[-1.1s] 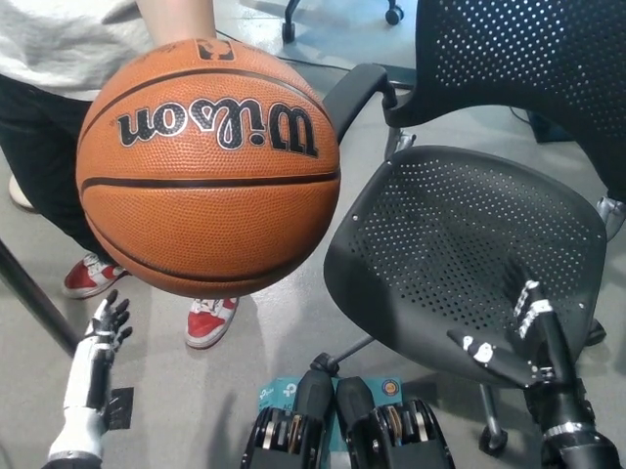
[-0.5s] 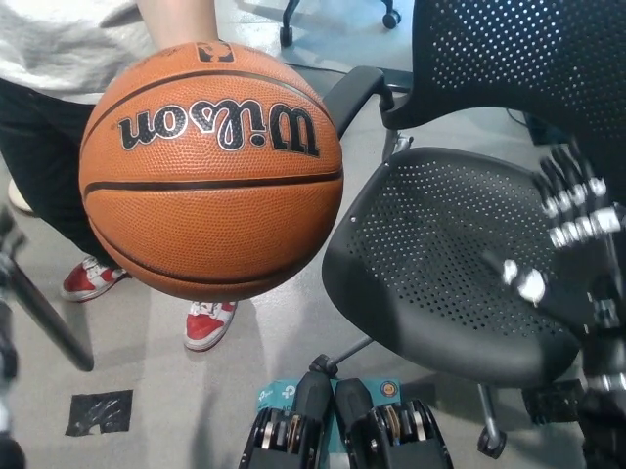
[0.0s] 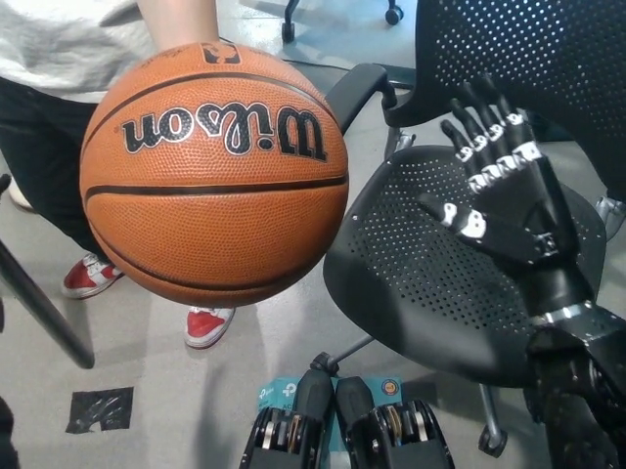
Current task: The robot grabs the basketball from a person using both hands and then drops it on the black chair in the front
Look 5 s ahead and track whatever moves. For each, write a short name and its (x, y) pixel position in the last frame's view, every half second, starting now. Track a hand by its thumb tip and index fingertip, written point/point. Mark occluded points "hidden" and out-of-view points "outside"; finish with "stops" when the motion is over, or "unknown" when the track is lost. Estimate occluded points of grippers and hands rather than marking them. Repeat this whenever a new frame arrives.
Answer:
orange basketball: (214, 174) (207, 180) (202, 186) (193, 185) (190, 178) (202, 178) (206, 180) (231, 159) (290, 96) (392, 68) (467, 75)
left robot hand: (0, 239)/(7, 178) (2, 217)/(15, 118) (17, 185)/(52, 122) (28, 185)/(62, 124) (36, 183)/(70, 127) (53, 181)/(84, 126) (66, 185)/(96, 131) (97, 166)/(122, 114) (159, 91)/(177, 47) (271, 24)/(282, 7) (372, 12)/(369, 14)
right robot hand: (420, 199)/(485, 75) (381, 189)/(436, 59) (354, 193)/(404, 72) (326, 195)/(345, 95) (310, 183)/(327, 71) (310, 175)/(329, 76) (294, 163)/(328, 76) (318, 128)/(366, 48) (399, 47)/(438, 8) (512, 10)/(538, 0) (585, 22)/(611, 10)
human hand: (143, 187)/(182, 255) (137, 192)/(176, 261) (134, 196)/(173, 265) (129, 196)/(167, 265) (137, 191)/(174, 259) (145, 190)/(182, 259) (149, 192)/(186, 260) (167, 182)/(201, 247) (195, 165)/(217, 220) (146, 149)/(165, 176) (144, 127)/(164, 152)

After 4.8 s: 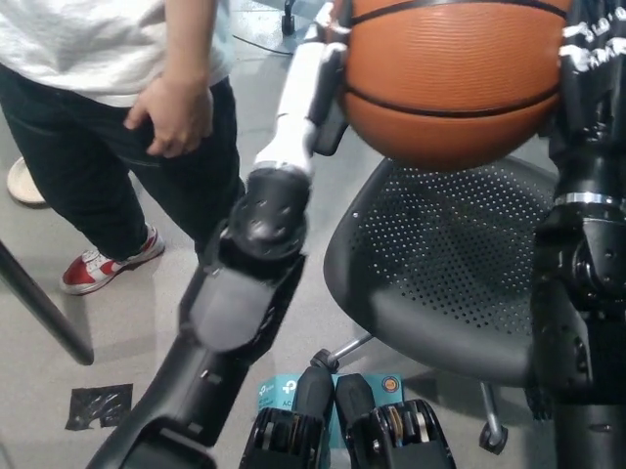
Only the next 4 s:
orange basketball: (453, 61) (487, 98) (504, 115) (487, 233) (515, 179) (479, 156) (508, 176) (517, 186) (484, 169)
left robot hand: (345, 0)/(348, 0) (412, 29)/(401, 34) (446, 46)/(425, 57) (462, 43)/(428, 62) (452, 0)/(423, 14) (431, 37)/(416, 40) (271, 233)/(297, 175) (140, 306)/(160, 258) (130, 376)/(151, 323)
right robot hand: (577, 0)/(602, 0) (598, 55)/(624, 24) (611, 82)/(624, 49) (593, 30)/(624, 10) outside outside (520, 193)/(595, 107) (460, 333)/(525, 252) (463, 388)/(519, 317)
human hand: (127, 126)/(150, 152) (169, 129)/(186, 150) (168, 138)/(177, 156) (165, 138)/(174, 154) (163, 133)/(173, 150) (154, 115)/(160, 129) (110, 99)/(124, 122) (118, 83)/(135, 106) (154, 100)/(149, 110)

